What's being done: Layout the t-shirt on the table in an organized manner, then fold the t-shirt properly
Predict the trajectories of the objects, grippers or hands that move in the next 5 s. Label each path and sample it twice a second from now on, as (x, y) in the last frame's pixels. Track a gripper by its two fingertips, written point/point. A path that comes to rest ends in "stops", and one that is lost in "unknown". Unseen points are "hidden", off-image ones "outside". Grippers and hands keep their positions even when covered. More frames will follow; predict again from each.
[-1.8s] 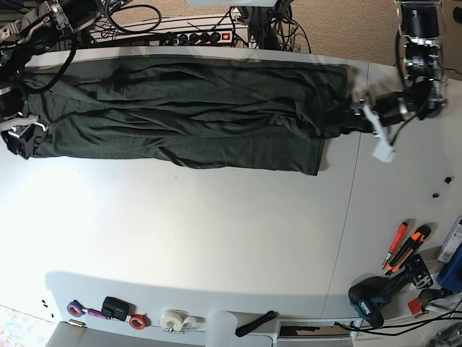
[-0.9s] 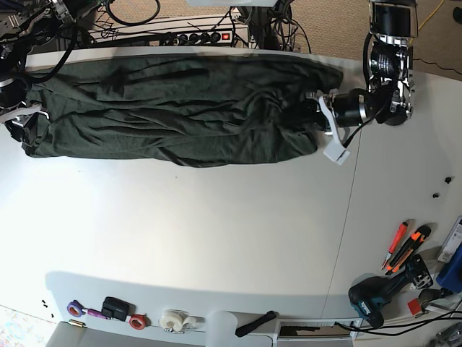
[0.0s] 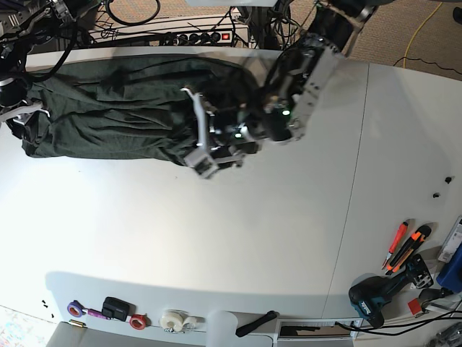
dark green t-shirt: (145, 109) (143, 110) (142, 110) (142, 110) (142, 110) (142, 110) (136, 110) stops
robot's left gripper: (174, 143)/(173, 142) (153, 134)/(151, 132) (140, 133)/(127, 108) (223, 152)/(207, 132) (257, 158)/(241, 146) (241, 148)/(240, 147) (185, 112)/(185, 111) (161, 84)/(161, 82) (149, 88)/(148, 86) (150, 102)/(142, 78) (185, 157)/(175, 140)

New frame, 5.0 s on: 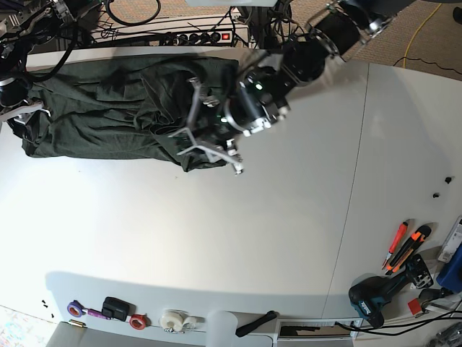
dark green t-shirt: (134, 110) (134, 110) (134, 110) (134, 111) (134, 112) (134, 112) (134, 112) (134, 112) (134, 112) (137, 112) (143, 112)
robot's left gripper: (189, 156)/(181, 139) (188, 142)/(180, 126) (176, 152)/(176, 152) (125, 175)/(114, 156) (167, 175)/(156, 158) (201, 173)/(190, 157) (199, 173)/(189, 157) (199, 173)/(188, 157) (198, 174)/(188, 158) (205, 191)/(195, 178) (218, 191)/(207, 179)
robot's right gripper: (39, 135)/(30, 132) (60, 143)/(50, 142) (63, 143)/(53, 142) (63, 143)/(53, 142) (10, 151)/outside outside (16, 125)/(10, 112) (42, 132)/(35, 121) (48, 126)/(45, 115) (54, 115)/(53, 115) (44, 146)/(43, 145)

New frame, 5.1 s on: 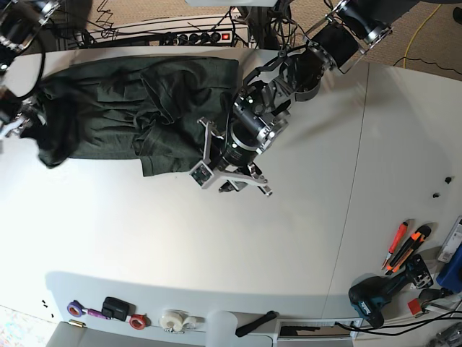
dark green t-shirt: (144, 112) (162, 113) (177, 114) (176, 114) (176, 114) (176, 114) (177, 114) (178, 114) (184, 111) (186, 108) (186, 107)
robot's left gripper: (222, 193)/(211, 181) (249, 204)/(238, 196) (268, 211)/(257, 203) (262, 207)/(251, 199) (253, 195)/(242, 187) (246, 193)/(235, 185) (246, 192)/(236, 184) (247, 193)/(236, 185) (247, 193)/(236, 185) (254, 198)/(243, 189) (252, 197)/(242, 188)
robot's right gripper: (56, 144)/(55, 143) (120, 133)/(119, 134) (200, 120)/(199, 121) (224, 122)/(205, 137) (141, 127)/(122, 140) (131, 95)/(112, 107) (154, 87)/(134, 98) (197, 65)/(196, 66) (232, 53)/(230, 55) (203, 121)/(188, 136) (202, 136)/(187, 148)

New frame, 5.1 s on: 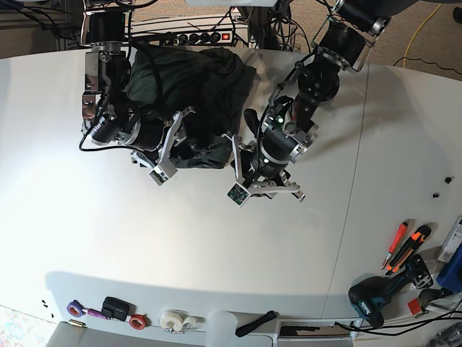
dark green t-shirt: (186, 107) (186, 109) (186, 109) (186, 109) (185, 109) (184, 109) (184, 108) (175, 103) (171, 104) (176, 112) (182, 121)
robot's left gripper: (252, 197)/(242, 189) (251, 198)/(241, 190) (251, 198)/(241, 190) (254, 193)/(248, 189) (198, 93)/(198, 92) (204, 76)/(204, 76) (232, 125)/(232, 124) (235, 162)/(235, 162) (206, 85)/(206, 85) (220, 104)/(220, 104) (227, 158)/(226, 157)
robot's right gripper: (203, 139)/(192, 148) (203, 165)/(202, 165) (223, 169)/(208, 180) (123, 192)/(123, 192) (128, 180)/(127, 180) (156, 161)/(156, 161) (148, 142)/(148, 142) (115, 141)/(115, 141) (124, 173)/(124, 173) (148, 165)/(148, 165) (150, 145)/(150, 145)

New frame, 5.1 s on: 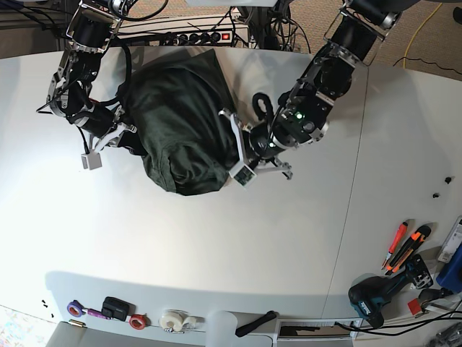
dark green t-shirt: (183, 122) (182, 122) (182, 122) (149, 127) (107, 132) (65, 138) (56, 139) stops
robot's left gripper: (228, 166)/(228, 166) (251, 194)/(251, 194) (265, 194)/(265, 194) (271, 194)/(271, 194) (276, 195)/(275, 195) (259, 195)/(258, 195) (258, 196)/(258, 196) (258, 197)/(257, 197) (223, 160)/(223, 160) (314, 117)/(314, 117) (350, 3)/(350, 3)
robot's right gripper: (150, 145)/(150, 144) (115, 174)/(114, 174) (148, 181)/(148, 181) (203, 121)/(203, 121) (148, 144)/(148, 144) (58, 133)/(58, 133) (60, 145)/(60, 145) (45, 187)/(45, 187) (22, 144)/(22, 144) (51, 84)/(51, 84) (92, 12)/(92, 12)

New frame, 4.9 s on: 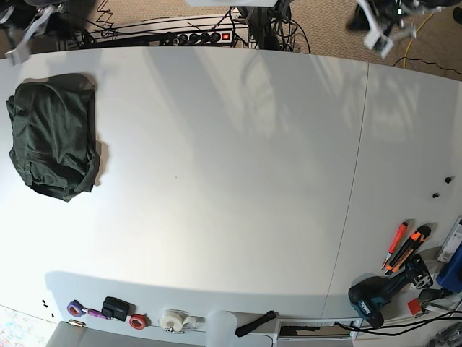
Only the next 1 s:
robot's left gripper: (350, 27)/(350, 27) outside outside
robot's right gripper: (75, 26)/(75, 26) outside (189, 5)/(188, 5)

